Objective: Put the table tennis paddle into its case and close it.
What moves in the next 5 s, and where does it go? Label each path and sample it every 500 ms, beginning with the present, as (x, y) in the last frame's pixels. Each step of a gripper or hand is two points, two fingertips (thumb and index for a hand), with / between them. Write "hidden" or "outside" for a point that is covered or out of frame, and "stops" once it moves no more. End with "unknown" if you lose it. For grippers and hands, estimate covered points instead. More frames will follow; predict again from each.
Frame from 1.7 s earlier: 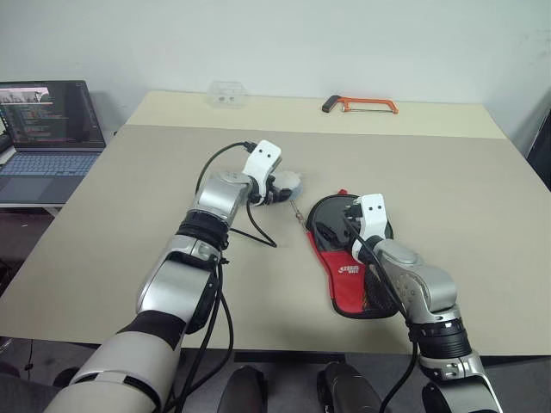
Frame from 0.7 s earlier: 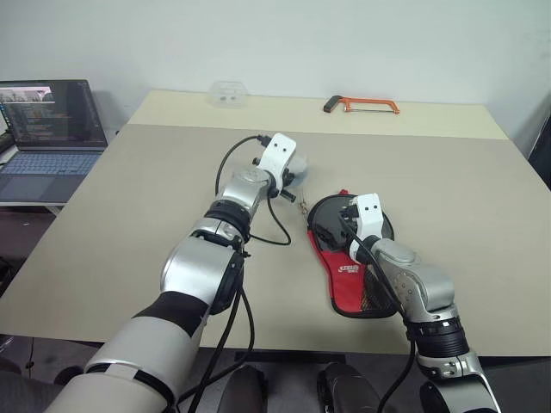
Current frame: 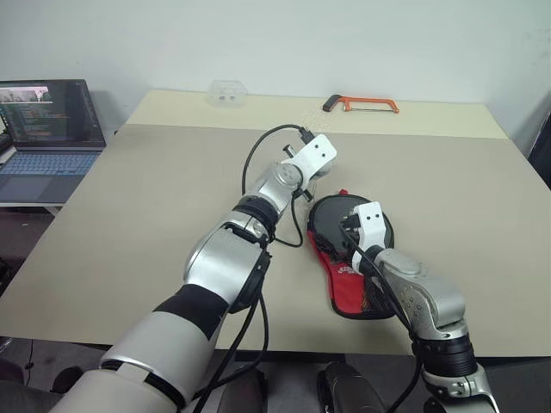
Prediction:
red and black paddle case: (354, 253) (355, 253) (356, 254) (356, 254) (356, 254) (356, 254) (356, 254) (356, 254) (353, 253) (348, 253) (340, 252)
blue and white plush zipper charm: (317, 161) (334, 154) (350, 148) (356, 161) (361, 176) (368, 189) (374, 196) (377, 196) (373, 195) (367, 194) (358, 182)
white round handheld device: hidden hidden (24, 74) (20, 110) (7, 143) hidden hidden hidden hidden hidden hidden
left gripper: (320, 168)/(313, 158) (338, 161)/(329, 151) (356, 154)/(346, 145) (360, 166)/(352, 155) (364, 179)/(357, 167) (367, 196)/(361, 179) (373, 216)/(366, 189) (368, 215)/(366, 177) (336, 216)/(342, 177) (310, 242)/(313, 203) (308, 241)/(310, 202)
right gripper: (315, 235)/(343, 222) (313, 240)/(342, 227) (311, 245)/(341, 232) (311, 245)/(340, 232) (311, 246)/(340, 231) (341, 262)/(368, 241) (380, 273)/(403, 250) (398, 267)/(422, 253) (393, 276)/(413, 270) (372, 288)/(381, 284) (347, 299)/(354, 294)
human hand: outside outside (36, 87)/(28, 48) (26, 118)/(40, 89) (9, 144)/(38, 127) outside outside outside outside outside outside

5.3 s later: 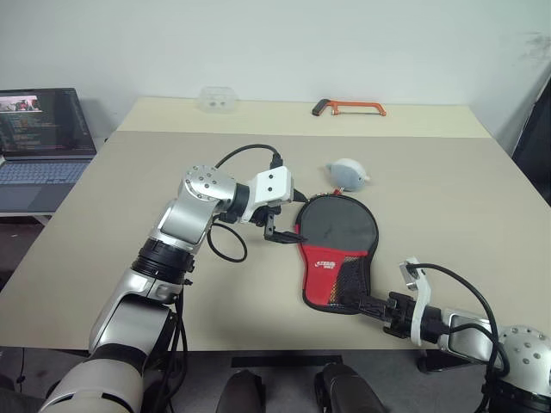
red and black paddle case: (337, 252) (345, 265) (353, 278) (360, 288) stops
blue and white plush zipper charm: (348, 175) (349, 179) (351, 183) (352, 187) (352, 187) (352, 187) (352, 187) (352, 187) (354, 186) (357, 185) (370, 183)
left gripper: (307, 240)/(308, 201) (308, 240)/(308, 201) (308, 240)/(308, 201) (308, 240)/(308, 201) (316, 246)/(316, 208) (353, 275)/(348, 236) (359, 273)/(352, 242) (349, 271)/(343, 244) (356, 265)/(348, 239) (378, 253)/(365, 227) (371, 272)/(362, 244)
right gripper: (341, 301)/(346, 296) (353, 316)/(358, 310) (366, 331)/(370, 324) (383, 344)/(389, 331) (415, 316)/(427, 287) (400, 198)/(424, 177) (353, 193)/(376, 176) (337, 189)/(352, 175) (345, 186)/(353, 176) (350, 185)/(357, 175) (362, 183)/(369, 175)

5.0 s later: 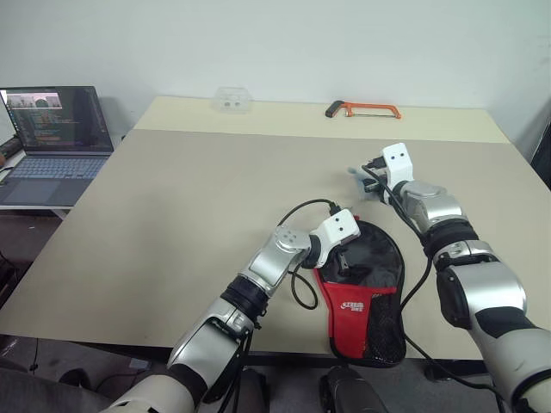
red and black paddle case: (362, 291) (364, 292) (367, 293) (370, 295) stops
blue and white plush zipper charm: (370, 183) (414, 185) (444, 229) (463, 277) (468, 319) (468, 353) (463, 382) (454, 403) (444, 408) (426, 403) (402, 394)
left gripper: (371, 272)/(362, 244) (375, 274)/(365, 247) (382, 279)/(373, 252) (390, 286)/(381, 257) (396, 291)/(389, 262) (400, 296)/(395, 267) (401, 299)/(396, 270) (399, 299)/(395, 271) (399, 299)/(395, 271) (399, 299)/(395, 271) (363, 281)/(358, 252)
right gripper: (362, 183)/(369, 175) (405, 183)/(411, 175) (434, 229)/(440, 221) (452, 277)/(458, 269) (455, 321)/(462, 312) (455, 358)/(462, 349) (451, 387)/(458, 377) (443, 408)/(450, 398) (435, 411)/(442, 402) (432, 411)/(436, 392) (440, 377)/(444, 351)

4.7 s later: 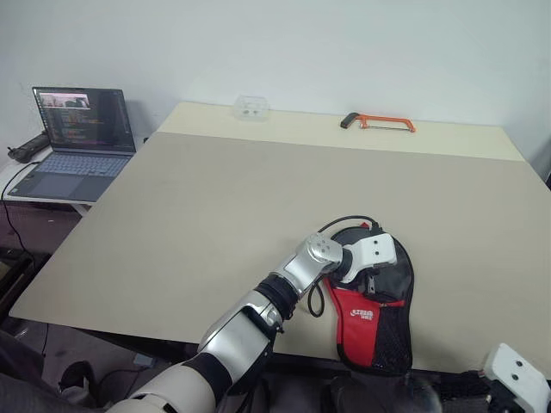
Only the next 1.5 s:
red and black paddle case: (372, 300) (369, 297) (367, 294) (364, 292)
blue and white plush zipper charm: (415, 400) (393, 390) (371, 380) (362, 369)
left gripper: (399, 299)/(395, 271) (339, 269)/(333, 240) (280, 239)/(271, 208) (236, 221)/(226, 189)
right gripper: (431, 410)/(433, 386) (446, 355)/(452, 328) (461, 299)/(470, 269) (471, 266)/(482, 235)

